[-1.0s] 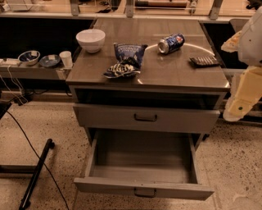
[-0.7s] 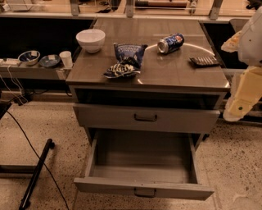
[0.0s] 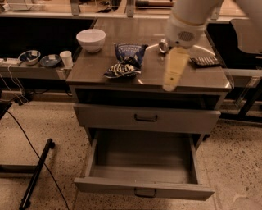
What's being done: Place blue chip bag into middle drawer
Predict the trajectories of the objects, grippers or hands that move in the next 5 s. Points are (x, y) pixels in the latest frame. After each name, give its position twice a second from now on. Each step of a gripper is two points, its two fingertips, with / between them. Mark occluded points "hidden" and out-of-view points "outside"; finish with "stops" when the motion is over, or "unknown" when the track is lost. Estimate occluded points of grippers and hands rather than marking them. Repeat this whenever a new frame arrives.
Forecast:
blue chip bag: (126, 61) (126, 61) (126, 61) (126, 61) (126, 61) (124, 64) (122, 66) (126, 74) (142, 91) (136, 104) (141, 119)
robot gripper with yellow fingers: (168, 88)/(171, 37) (134, 79)/(138, 36) (115, 73)/(120, 37) (114, 74)/(119, 43) (119, 75)/(122, 53) (119, 75)/(121, 56) (119, 75)/(119, 59) (124, 80)/(123, 67) (140, 98)/(139, 84) (135, 110)/(133, 98) (139, 124)/(138, 113)

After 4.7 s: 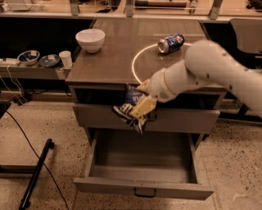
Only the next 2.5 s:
blue chip bag: (134, 108) (144, 124) (154, 139) (161, 149) (159, 148) (158, 146)
robot gripper with yellow fingers: (133, 114)/(131, 103) (142, 130)/(142, 118) (152, 145)/(152, 134) (157, 155)/(158, 144) (155, 152)/(156, 143) (152, 149)/(154, 142)

